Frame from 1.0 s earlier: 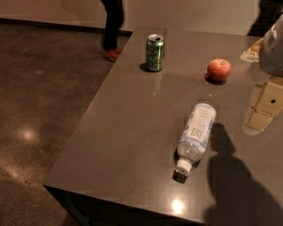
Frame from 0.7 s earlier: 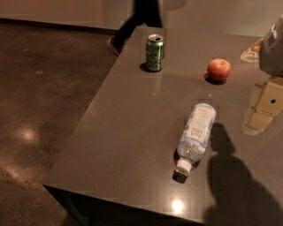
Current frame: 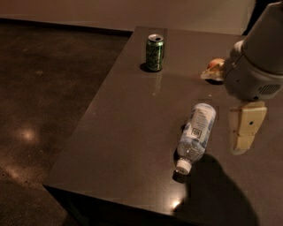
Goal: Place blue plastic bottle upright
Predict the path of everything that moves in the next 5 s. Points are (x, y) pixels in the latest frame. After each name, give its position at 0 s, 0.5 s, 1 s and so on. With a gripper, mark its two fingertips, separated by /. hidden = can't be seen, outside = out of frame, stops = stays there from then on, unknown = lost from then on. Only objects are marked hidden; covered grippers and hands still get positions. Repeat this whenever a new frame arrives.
clear plastic bottle with blue label: (196, 137) (196, 137) (196, 137) (196, 137) (196, 137) (193, 129) (194, 121) (197, 113) (195, 107) (188, 105) (182, 102)
robot gripper: (202, 76)/(237, 152) (179, 94)/(234, 161) (158, 115)/(227, 169) (153, 123)/(220, 166) (155, 130)/(207, 162) (162, 130)/(197, 153) (165, 120)/(191, 143) (165, 105)/(188, 132) (168, 88)/(182, 122) (168, 78)/(172, 111) (168, 73)/(166, 105)

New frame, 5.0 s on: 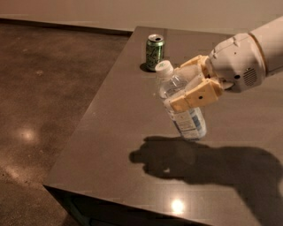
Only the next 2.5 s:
clear plastic bottle with blue label: (182, 102) (175, 99) (171, 97) (169, 98) (167, 101) (166, 103)
robot gripper: (168, 73)/(166, 105) (168, 71)/(162, 99) (167, 72)/(162, 96) (164, 73)/(162, 97) (159, 74)/(162, 100) (157, 78)/(161, 103)

